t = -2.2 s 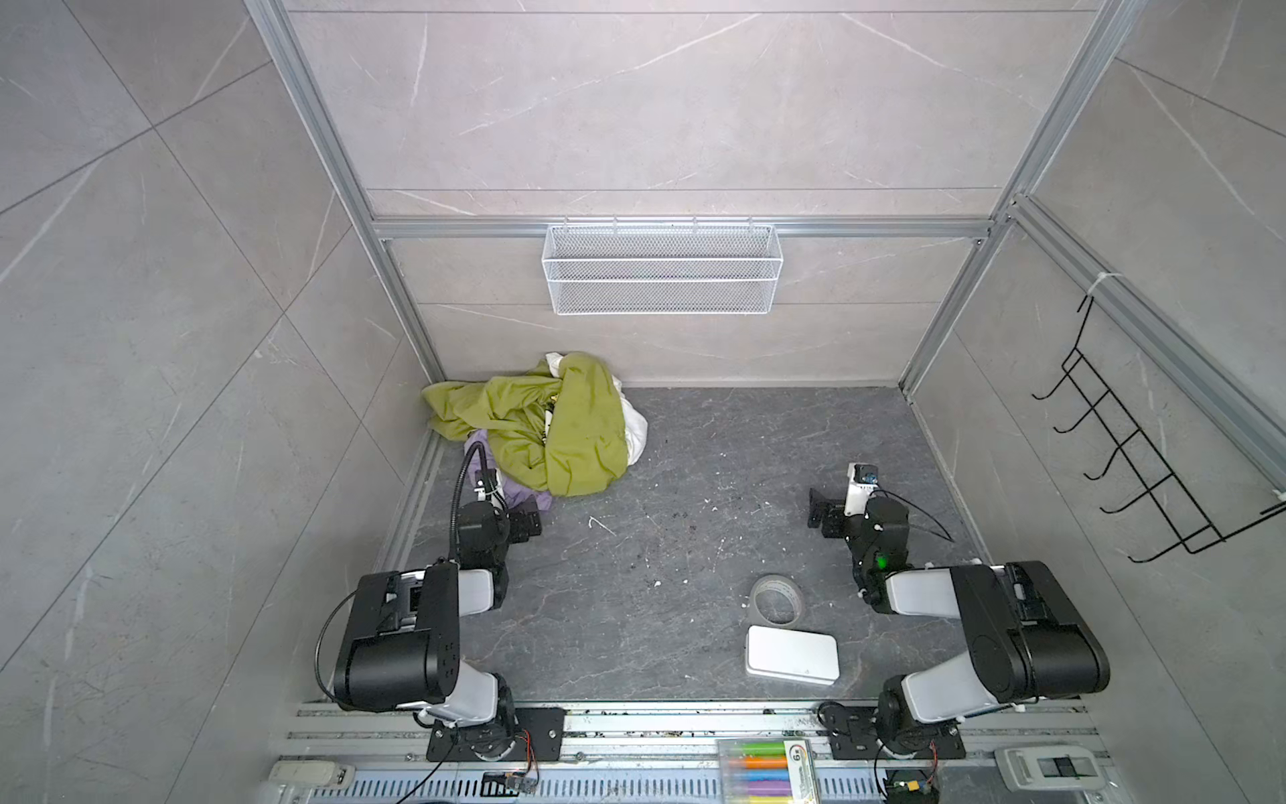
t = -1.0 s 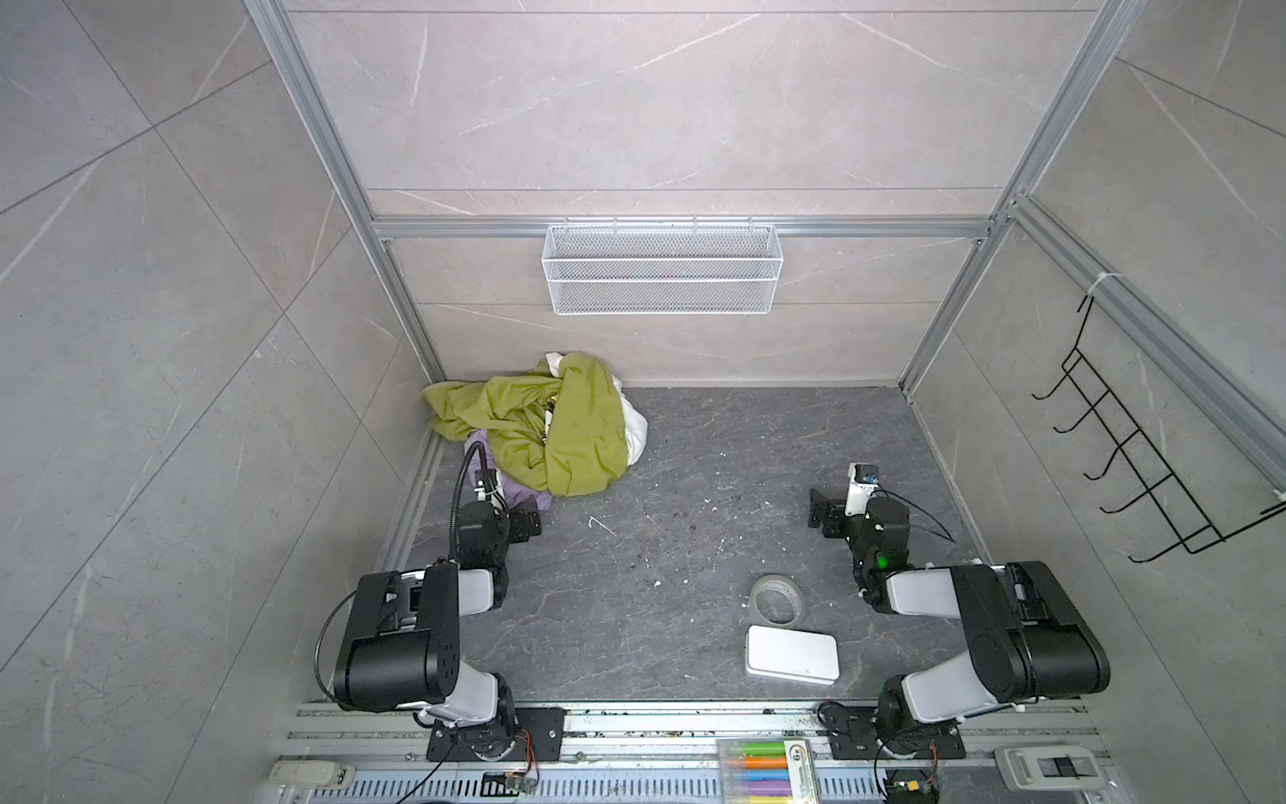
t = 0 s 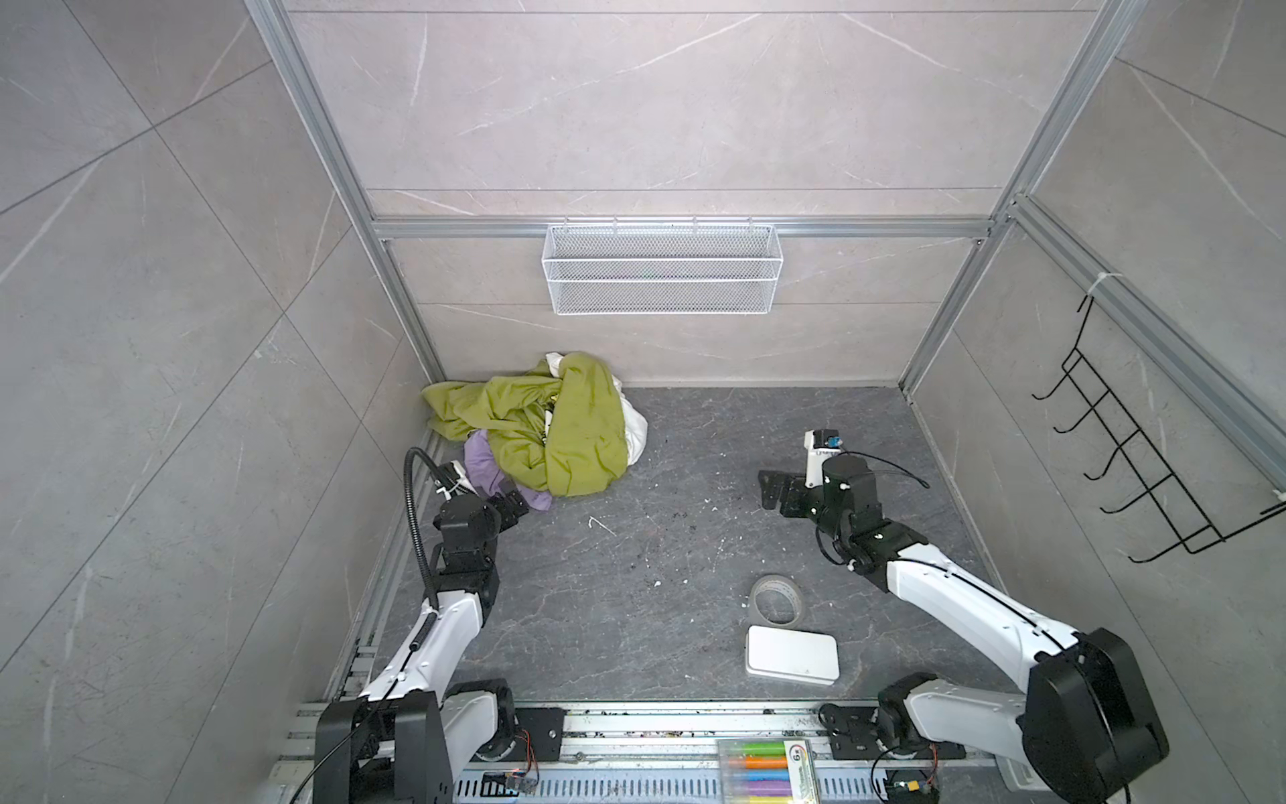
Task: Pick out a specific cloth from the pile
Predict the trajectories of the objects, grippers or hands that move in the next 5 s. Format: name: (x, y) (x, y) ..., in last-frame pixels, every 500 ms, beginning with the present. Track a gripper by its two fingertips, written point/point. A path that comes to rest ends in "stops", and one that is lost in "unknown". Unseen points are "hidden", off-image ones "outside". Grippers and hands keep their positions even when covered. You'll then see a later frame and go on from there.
robot's left gripper: (464, 503)/(508, 478) (456, 502)/(488, 471) (460, 500)/(479, 474) (466, 493)/(479, 473) (473, 485)/(481, 471) (477, 483)/(480, 476) (479, 478)/(480, 478) (476, 472)/(477, 472) (472, 467)/(473, 466) (465, 465)/(465, 464) (461, 458)/(461, 457)
robot's right gripper: (760, 474)/(806, 477) (695, 474)/(738, 469) (598, 506)/(635, 481) (577, 516)/(611, 488) (568, 515)/(601, 486) (569, 519)/(603, 490) (573, 525)/(607, 497) (574, 526)/(608, 497) (572, 524)/(606, 495) (571, 522)/(607, 492) (562, 524)/(596, 491)

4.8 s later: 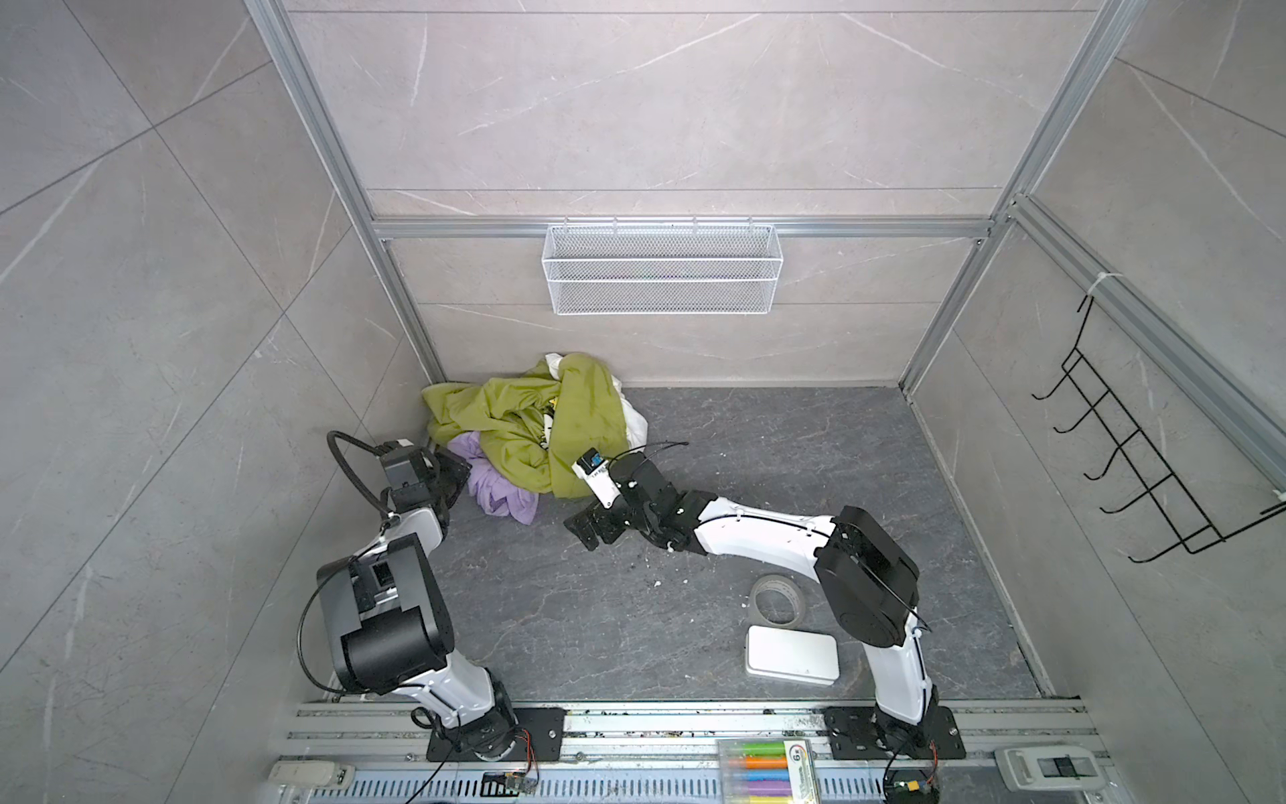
purple cloth: (494, 476) (487, 478) (478, 480) (473, 480) (472, 485) (472, 496) (479, 513) (497, 516) (518, 502) (539, 497) (557, 500)
robot's left gripper: (462, 460)/(463, 460) (457, 451)/(458, 451) (449, 440)/(449, 439) (443, 436)/(444, 435) (434, 441)/(434, 441) (433, 454)/(434, 454) (450, 457)/(450, 457) (485, 450)/(485, 449) (501, 422)/(502, 422) (521, 411)/(521, 411) (549, 414)/(549, 414)

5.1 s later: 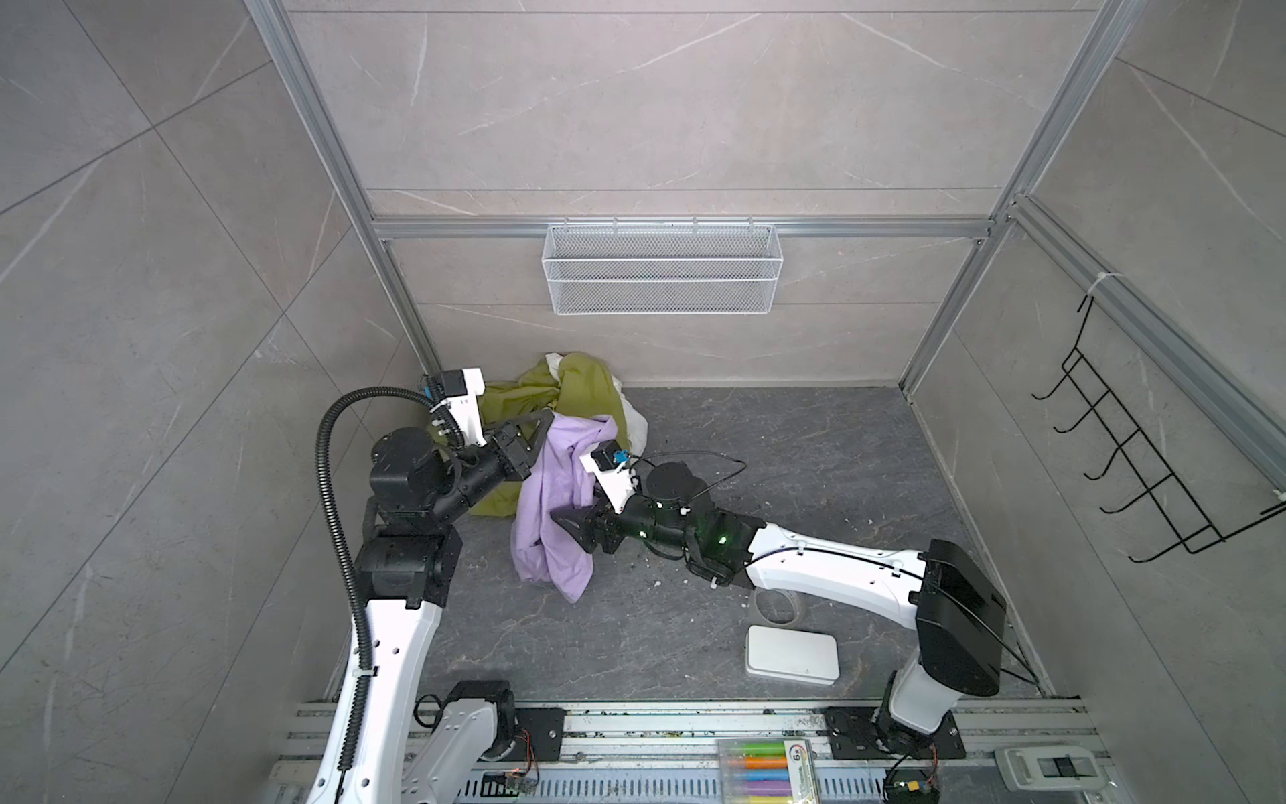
purple cloth: (561, 500) (562, 500) (594, 491) (632, 478) (672, 463) (719, 436) (770, 432) (763, 442) (757, 452) (751, 464) (746, 479)
robot's left gripper: (550, 414)/(551, 414) (549, 412)/(550, 412) (572, 417)/(573, 417) (605, 413)/(606, 413) (653, 380)/(654, 381) (718, 352)/(719, 353) (780, 341)/(781, 341) (778, 377)/(779, 377) (744, 399)/(745, 399) (717, 414)/(718, 414) (705, 444)/(706, 444)
robot's right gripper: (551, 515)/(578, 484) (577, 499)/(579, 497) (630, 469)/(631, 467) (669, 434)/(670, 432) (719, 375)/(721, 374) (774, 344)/(776, 343) (826, 331)/(828, 331) (828, 343)/(831, 343) (808, 357)/(810, 357) (792, 373)/(794, 372) (779, 389)/(781, 389)

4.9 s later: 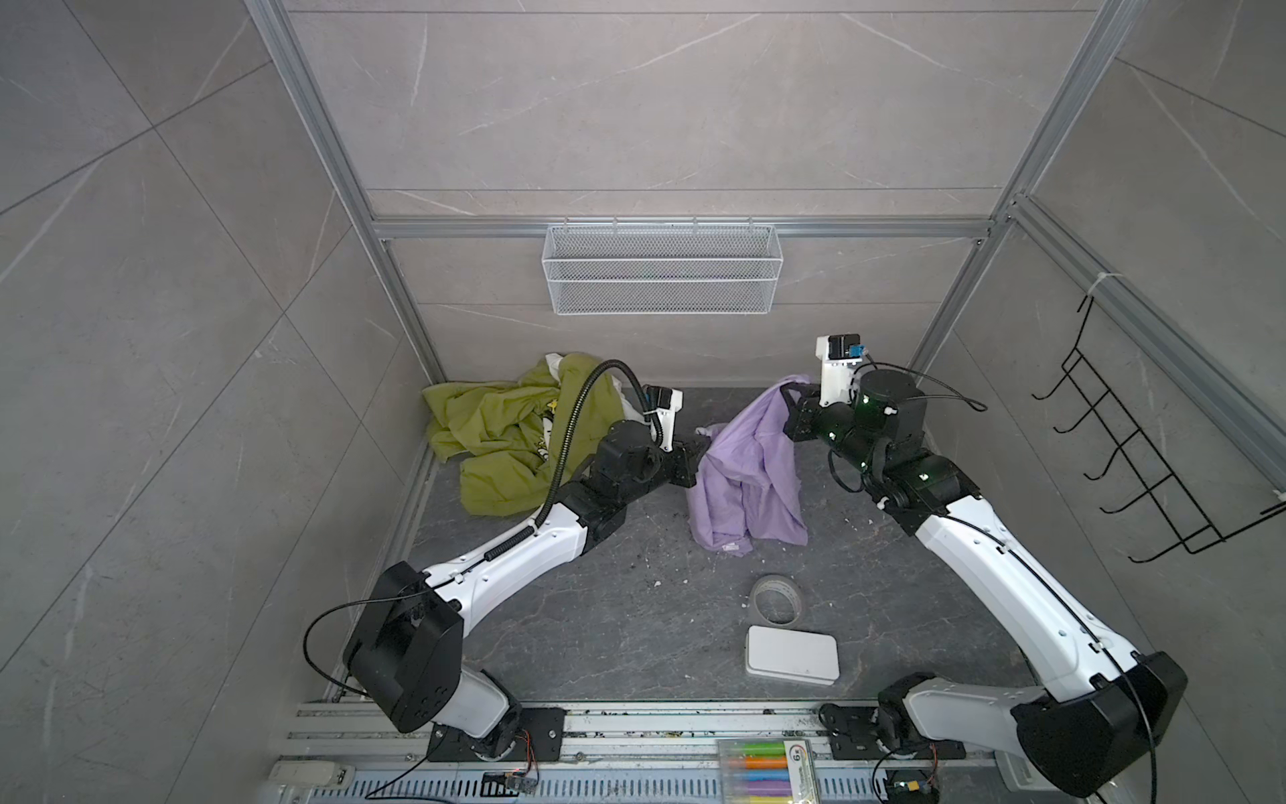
purple cloth: (748, 476) (742, 488) (739, 494) (729, 505) (720, 511) stops
robot's left gripper: (707, 440)/(708, 440) (697, 461)/(698, 461) (692, 475)/(692, 475) (675, 501)/(676, 501) (662, 518)/(663, 518) (656, 530)/(656, 530) (651, 535)/(652, 535) (648, 535)/(649, 535) (648, 540)/(649, 540) (647, 541)/(648, 541) (638, 543)/(643, 542)
robot's right gripper: (782, 385)/(784, 385) (771, 410)/(773, 410) (767, 426)/(769, 425) (758, 460)/(759, 460) (758, 496)/(760, 495) (764, 517)/(766, 516) (771, 521)/(772, 521) (774, 523)/(776, 523) (767, 526)/(768, 526) (766, 526)/(772, 527) (770, 527)/(781, 529)

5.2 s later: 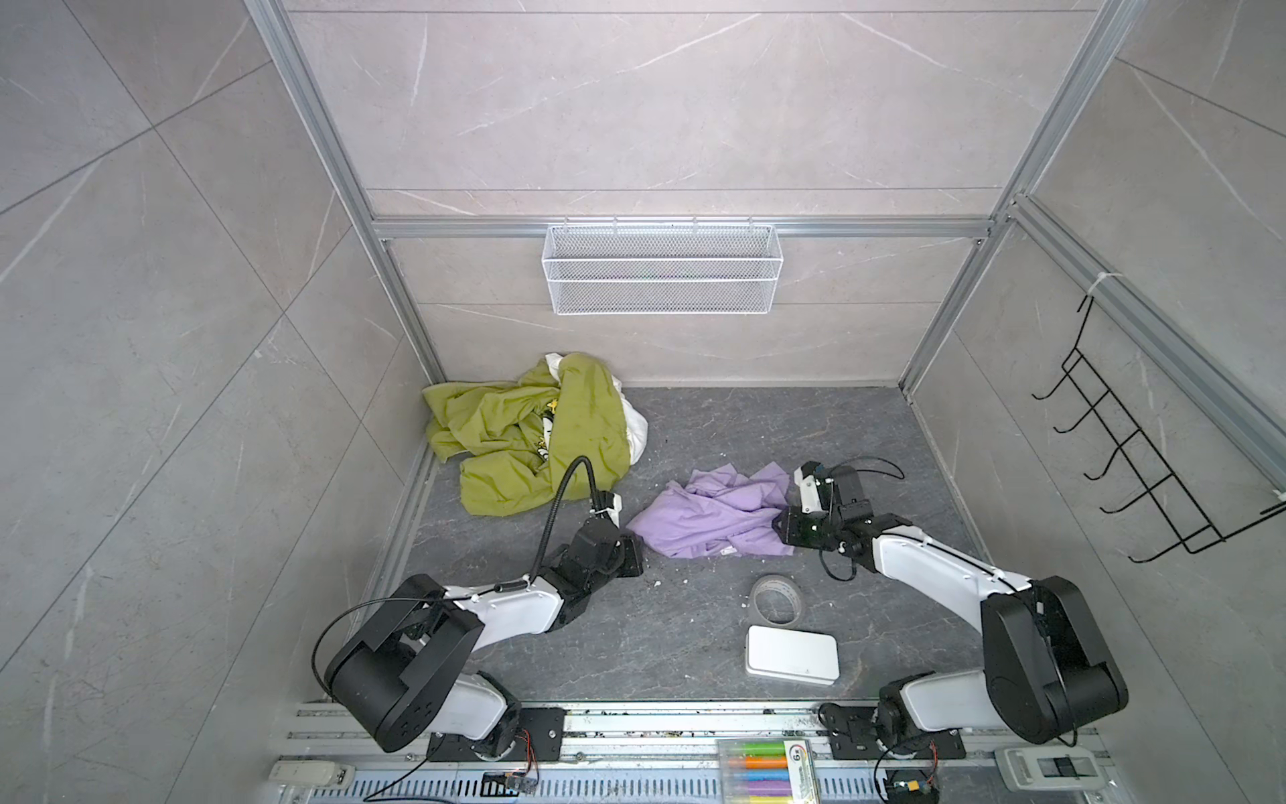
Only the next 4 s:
robot's left gripper: (635, 541)/(642, 540) (618, 530)/(638, 530) (575, 523)/(608, 521) (559, 527)/(593, 526) (502, 520)/(533, 519) (501, 510)/(530, 509) (490, 513)/(516, 509) (474, 514)/(522, 504) (474, 513)/(522, 504)
robot's right gripper: (773, 524)/(786, 526) (790, 508)/(810, 510) (822, 484)/(860, 490) (822, 497)/(876, 507) (823, 505)/(877, 508) (840, 504)/(894, 516) (831, 495)/(883, 505) (824, 489)/(876, 496) (823, 488)/(874, 495)

